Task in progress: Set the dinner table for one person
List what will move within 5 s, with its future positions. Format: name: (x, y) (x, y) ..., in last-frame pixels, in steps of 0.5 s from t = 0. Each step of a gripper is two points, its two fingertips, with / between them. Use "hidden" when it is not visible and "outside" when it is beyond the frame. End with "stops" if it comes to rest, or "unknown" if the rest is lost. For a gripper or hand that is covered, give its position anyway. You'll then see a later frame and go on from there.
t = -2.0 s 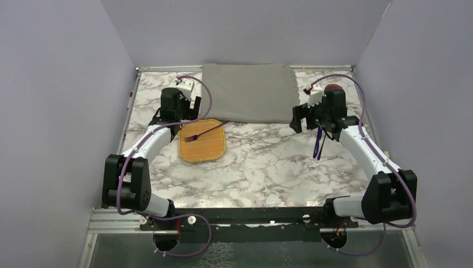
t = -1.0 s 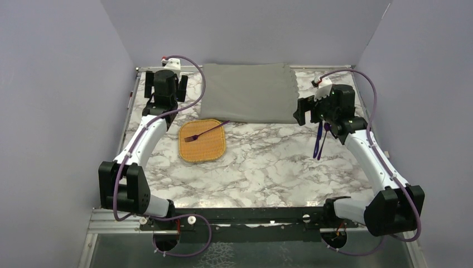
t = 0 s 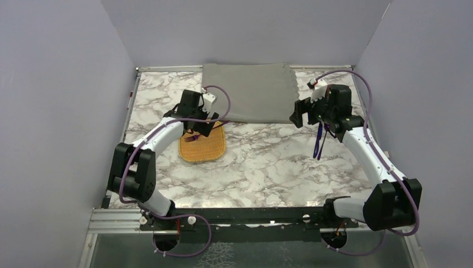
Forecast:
purple fork: (205, 132) (205, 132) (207, 132) (207, 132) (204, 132) (190, 120) (168, 122) (166, 127) stops
robot's left gripper: (192, 120)/(209, 130) (199, 128)/(215, 135) (198, 134)/(211, 141) (205, 137)/(208, 138) (206, 137)/(206, 137) (190, 118)/(190, 118) (167, 129)/(167, 129) (165, 132)/(165, 132) (162, 132)/(167, 132) (159, 123)/(169, 124) (179, 126)/(187, 127)
robot's right gripper: (291, 117)/(308, 110) (290, 117)/(308, 110) (290, 118)/(307, 110) (290, 118)/(307, 110) (290, 118)/(307, 110) (289, 118)/(306, 110) (289, 118)/(305, 110) (289, 118)/(305, 110) (288, 118)/(305, 110) (288, 118)/(305, 110) (283, 127)/(296, 120)

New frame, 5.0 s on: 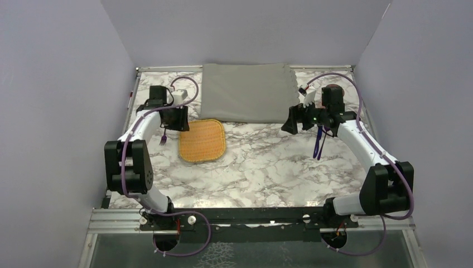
orange woven plate: (202, 141) (202, 141) (202, 141) (200, 141) (190, 150) (188, 152) (188, 152) (188, 152) (188, 152) (187, 154) (185, 157)
robot's left gripper: (182, 128)/(190, 129) (199, 133)/(203, 135) (201, 138)/(201, 138) (198, 139)/(198, 139) (187, 150)/(187, 150) (178, 156)/(178, 156) (186, 131)/(186, 131) (197, 128)/(197, 128) (205, 125)/(205, 125) (208, 130)/(208, 130) (203, 136)/(203, 136)

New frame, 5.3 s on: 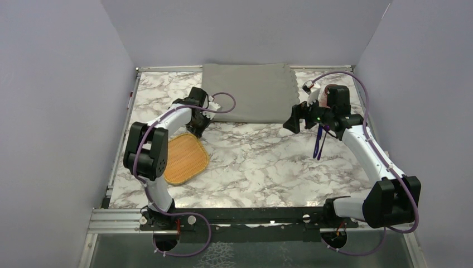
orange woven plate: (183, 158) (183, 159) (177, 164) (173, 165) (170, 166) (166, 167) stops
robot's left gripper: (200, 137)/(200, 137) (206, 144)/(206, 144) (202, 154)/(202, 154) (198, 159)/(198, 159) (196, 161)/(196, 161) (193, 164)/(193, 164) (190, 168)/(190, 168) (194, 149)/(195, 151) (200, 128)/(208, 133) (203, 119)/(212, 123) (192, 115)/(201, 118)
robot's right gripper: (284, 124)/(298, 116) (284, 124)/(298, 116) (284, 124)/(298, 116) (284, 124)/(298, 115) (285, 124)/(299, 115) (285, 124)/(299, 115) (285, 124)/(299, 115) (285, 123)/(300, 114) (286, 120)/(303, 115) (289, 122)/(307, 120) (291, 119)/(309, 117)

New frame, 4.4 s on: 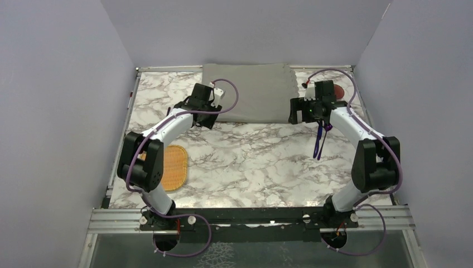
grey cloth placemat: (249, 93) (249, 93) (249, 93) (249, 93) (249, 93) (249, 93) (249, 94) (248, 99) (248, 109) (251, 116) (251, 122)
robot's left gripper: (203, 119)/(212, 124) (192, 116)/(201, 118) (196, 116)/(205, 118) (198, 118)/(205, 120) (199, 117)/(204, 119) (199, 119)/(203, 120) (201, 120)/(201, 120) (201, 130)/(201, 130) (200, 143)/(200, 143) (200, 147)/(200, 147) (199, 149)/(199, 149)
robot's right gripper: (289, 121)/(307, 118) (290, 119)/(309, 117) (288, 120)/(305, 118) (285, 123)/(301, 122) (286, 124)/(299, 123) (291, 124)/(295, 124) (293, 124)/(293, 124) (296, 128)/(296, 128) (300, 135)/(300, 135) (305, 141)/(305, 141) (306, 146)/(306, 146)

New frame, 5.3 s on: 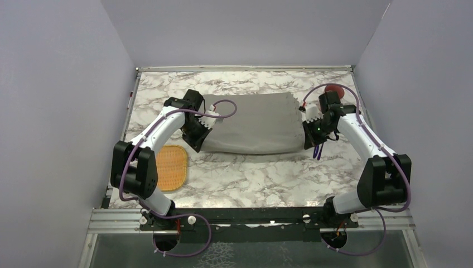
robot's left gripper: (199, 151)/(199, 151) (195, 149)/(199, 153) (202, 140)/(202, 140) (220, 138)/(220, 138) (226, 140)/(226, 140) (227, 142)/(227, 142) (226, 143)/(226, 143) (225, 143)/(225, 143) (224, 144)/(224, 144) (224, 144)/(224, 144) (221, 146)/(221, 146)
robot's right gripper: (306, 147)/(306, 147) (306, 149)/(309, 148) (305, 147)/(305, 147) (286, 138)/(286, 138) (271, 145)/(271, 145) (270, 151)/(270, 151) (275, 148)/(275, 148) (278, 146)/(278, 146) (287, 144)/(287, 144) (298, 142)/(298, 142) (305, 139)/(305, 139)

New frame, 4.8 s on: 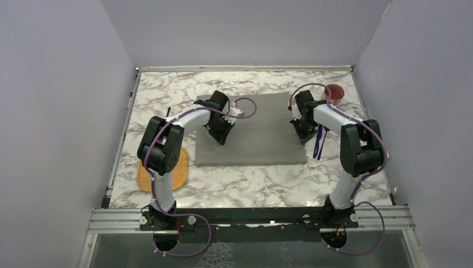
robot's left gripper: (223, 145)/(223, 145) (219, 147)/(219, 147) (232, 133)/(232, 133) (234, 140)/(234, 140) (231, 139)/(231, 139) (233, 136)/(233, 136) (241, 131)/(241, 131) (240, 134)/(240, 134) (237, 128)/(237, 128) (232, 121)/(232, 121) (224, 117)/(224, 117)
robot's right gripper: (304, 142)/(304, 142) (296, 133)/(296, 133) (285, 147)/(285, 147) (283, 152)/(283, 152) (286, 157)/(287, 157) stops

